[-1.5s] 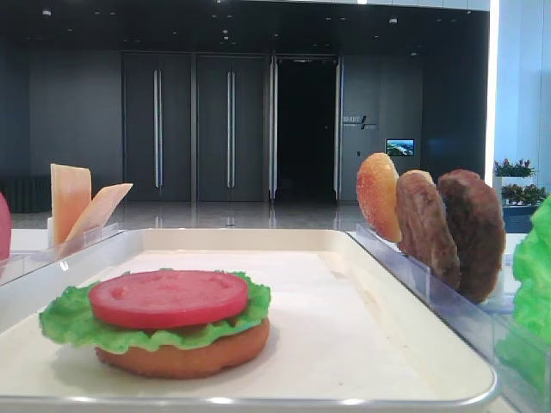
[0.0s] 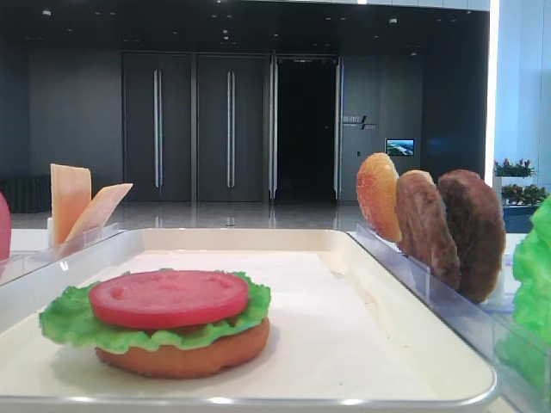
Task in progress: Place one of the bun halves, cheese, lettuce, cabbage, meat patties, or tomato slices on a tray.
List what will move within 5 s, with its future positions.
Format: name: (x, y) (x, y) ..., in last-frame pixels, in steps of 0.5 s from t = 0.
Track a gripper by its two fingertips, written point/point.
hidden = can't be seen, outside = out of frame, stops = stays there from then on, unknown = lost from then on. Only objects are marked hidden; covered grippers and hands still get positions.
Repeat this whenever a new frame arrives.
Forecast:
robot's right gripper: outside outside outside outside outside outside outside (530, 75)/outside (407, 54)/(468, 71) (363, 102)/(426, 117) (375, 154)/(436, 161)

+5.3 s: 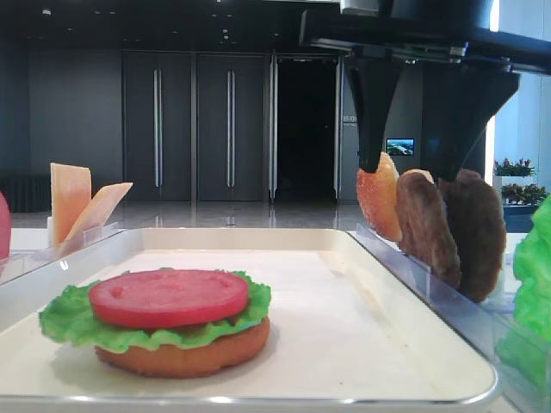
brown meat patty: (428, 231) (428, 231) (430, 233) (433, 234) (439, 177) (352, 77) (209, 36) (142, 101) (114, 194) (124, 219) (137, 228)
robot's right gripper: (374, 167)/(434, 173) (372, 197)/(430, 201) (400, 211)/(429, 211) (412, 211)/(434, 209) (418, 156)/(440, 155) (384, 14)/(407, 23) outside (153, 57)/(174, 85) (142, 140)/(161, 165) (154, 169)/(171, 194) (168, 183)/(184, 207)

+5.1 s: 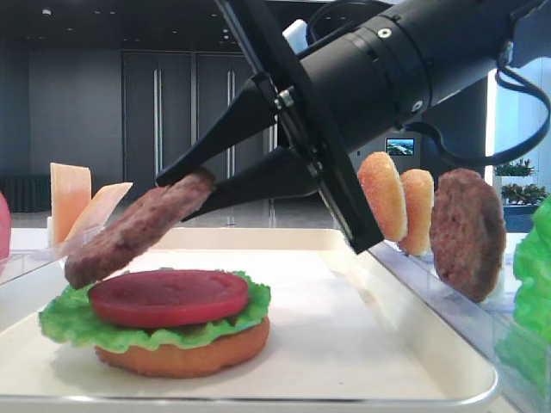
brown meat patty: (139, 229) (130, 220) (136, 225) (140, 234) (152, 260) (161, 279) stops
robot's right gripper: (169, 183)/(185, 207) (163, 173)/(178, 198) (167, 182)/(182, 207) (168, 186)/(183, 211) (171, 176)/(207, 235) (257, 141)/(303, 191) (416, 64)/(462, 98) outside outside outside outside

